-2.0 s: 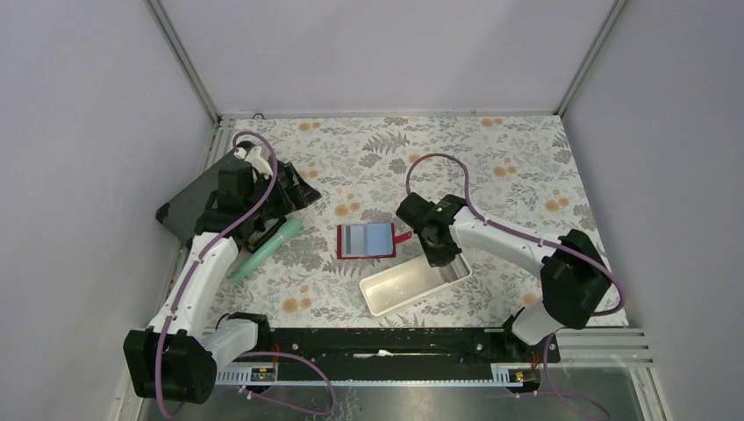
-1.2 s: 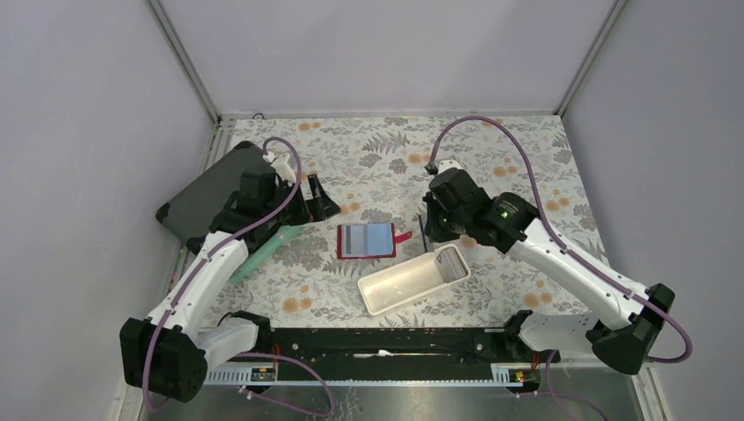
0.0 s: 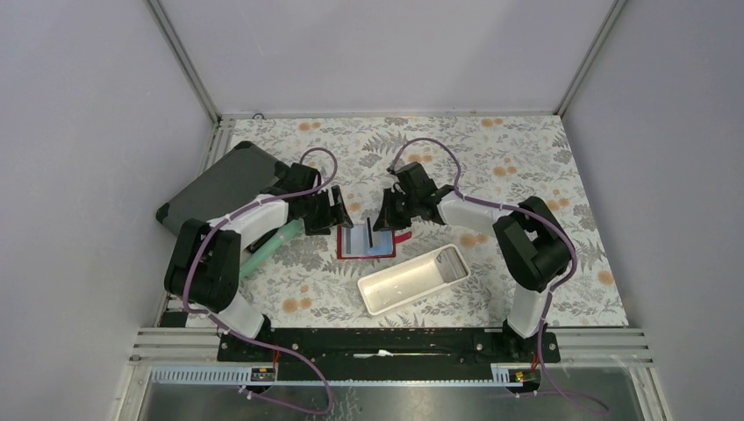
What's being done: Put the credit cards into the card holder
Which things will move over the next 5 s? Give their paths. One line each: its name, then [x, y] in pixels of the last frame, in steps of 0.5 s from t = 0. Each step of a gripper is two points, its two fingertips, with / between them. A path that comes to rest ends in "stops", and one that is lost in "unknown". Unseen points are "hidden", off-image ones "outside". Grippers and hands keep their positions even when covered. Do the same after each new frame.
robot's left gripper: [331, 232]/[352, 225] [332, 239]/[352, 234] [334, 240]/[351, 236] [336, 241]/[350, 238] stops

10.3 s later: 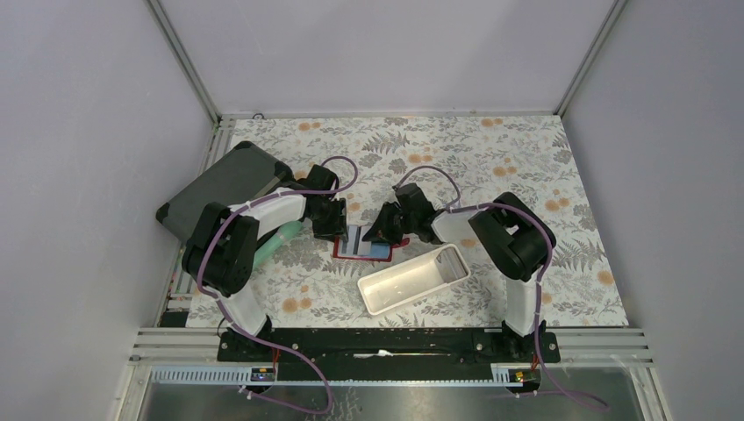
red card holder: [364, 242] [374, 240] [383, 238] [393, 237] [400, 238] stops
credit card with black stripe: [366, 241] [376, 239] [386, 237] [395, 236] [402, 236] [403, 236] [403, 236] [403, 236] [403, 236] [400, 237] [396, 239]
robot's left gripper: [336, 240]/[347, 238] [335, 233]/[348, 232] [338, 235]/[351, 230] [341, 236]/[352, 230] [345, 234]/[356, 229] [354, 236]/[365, 230] [359, 235]/[370, 230] [366, 237]/[375, 232] stops
robot's right gripper: [363, 240]/[366, 241] [361, 236]/[371, 239] [369, 234]/[384, 235] [378, 235]/[399, 232] [382, 239]/[407, 229] [385, 238]/[408, 228] [387, 234]/[409, 227] [397, 227]/[410, 224] [400, 226]/[410, 224] [396, 227]/[401, 226] [391, 231]/[396, 230]

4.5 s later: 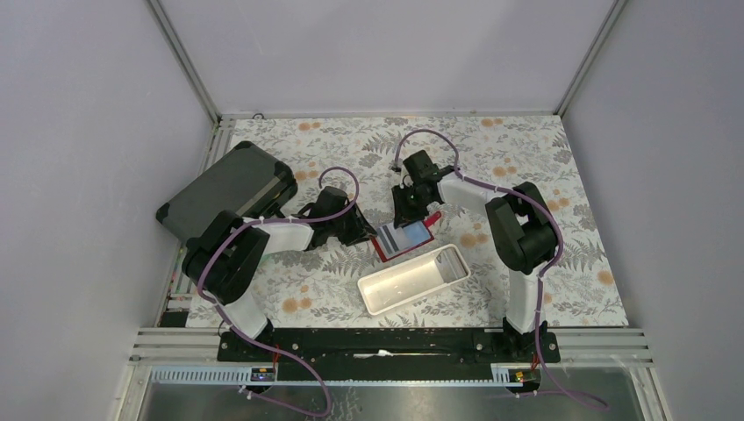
red card holder: [403, 238] [403, 238] [394, 242] [381, 244] [367, 246] stops
credit card with black stripe: [400, 237] [395, 240] [386, 242] [373, 242] [359, 243] stops
robot's left gripper: [370, 237]/[376, 233] [370, 236]/[376, 232] [364, 232]/[370, 228] [342, 227]/[348, 223] [326, 228]/[338, 221] [273, 193]/[305, 181] [246, 194]/[282, 183] stops
robot's right gripper: [395, 227]/[401, 226] [391, 231]/[396, 230] [386, 235]/[389, 235] [362, 240]/[366, 240] [359, 230]/[370, 229] [410, 224]/[440, 217] [446, 262]/[479, 260] [445, 267]/[477, 265] [446, 268]/[475, 266] [448, 261]/[476, 259] [453, 258]/[472, 257]

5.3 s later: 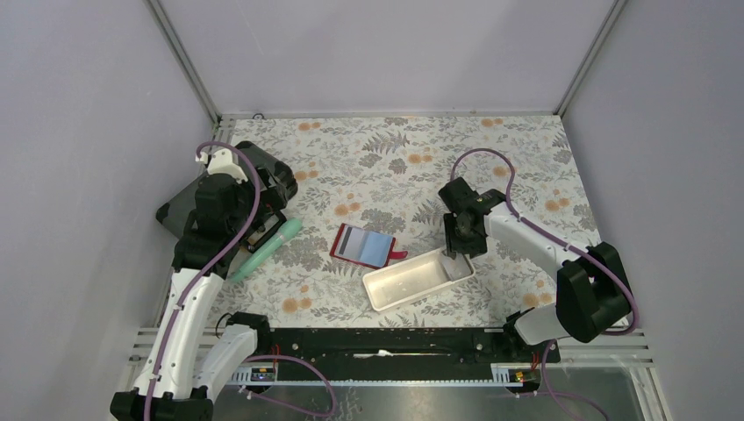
white rectangular tray: [418, 277] [418, 277] [418, 277] [419, 276] [420, 276] [422, 275] [424, 273] [432, 270] stops
silver credit card: [455, 266] [455, 266] [453, 266] [455, 266] [457, 266] [459, 265] [460, 265] [461, 264] [459, 263] [435, 247] [389, 228]
robot's left gripper: [248, 197]/[283, 186] [249, 197]/[283, 187] [249, 197]/[283, 187] [248, 197]/[282, 186] [247, 198]/[280, 186] [246, 198]/[280, 186] [246, 198]/[280, 186] [247, 198]/[280, 187] [249, 199]/[282, 187] [279, 212]/[307, 205] [348, 227]/[359, 236]
robot's right gripper: [455, 257]/[470, 255] [455, 255]/[467, 254] [443, 258]/[469, 255] [445, 266]/[476, 261] [452, 263]/[478, 258] [458, 258]/[475, 255] [462, 256]/[470, 255] [463, 256]/[463, 256] [457, 256]/[457, 256] [436, 237]/[436, 237] [391, 221]/[391, 221]

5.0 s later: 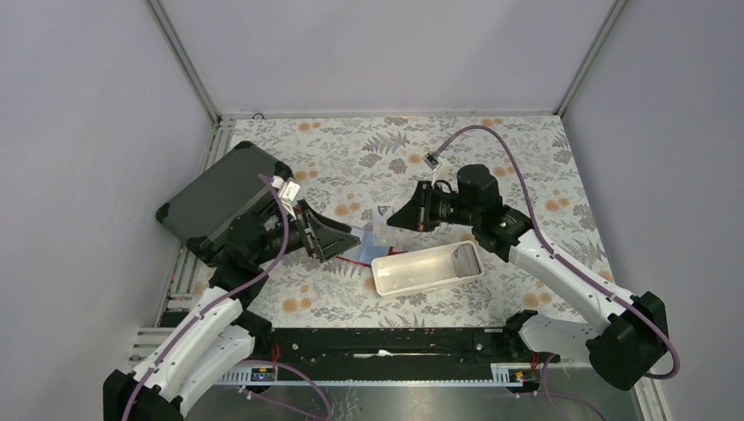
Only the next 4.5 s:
red card holder: [364, 247] [364, 247] [364, 247] [364, 247] [364, 247] [362, 247] [352, 249] [344, 254] stops
credit card with black stripe: [356, 243] [356, 243] [356, 243] [356, 243] [356, 243] [354, 244] [341, 249] [334, 255] stops
silver credit card: [385, 226] [374, 228] [368, 219] [319, 203] [280, 192] [280, 192] [280, 194] [295, 210] [315, 231] [330, 246]
robot's left gripper: [350, 227]/[359, 237] [367, 234]/[367, 239] [370, 234]/[370, 234] [301, 201]/[301, 201] [283, 203]/[284, 203] [283, 203]/[284, 203] [281, 203]/[282, 203] [300, 218]/[300, 217] [323, 235]/[323, 235] [328, 240]/[328, 240]
robot's right gripper: [388, 221]/[388, 221] [377, 222]/[377, 222] [379, 226]/[381, 224] [381, 212]/[398, 211] [385, 234]/[404, 234] [376, 241]/[394, 240] [360, 232]/[377, 231] [353, 235]/[372, 232] [382, 236]/[400, 234] [380, 238]/[388, 237]

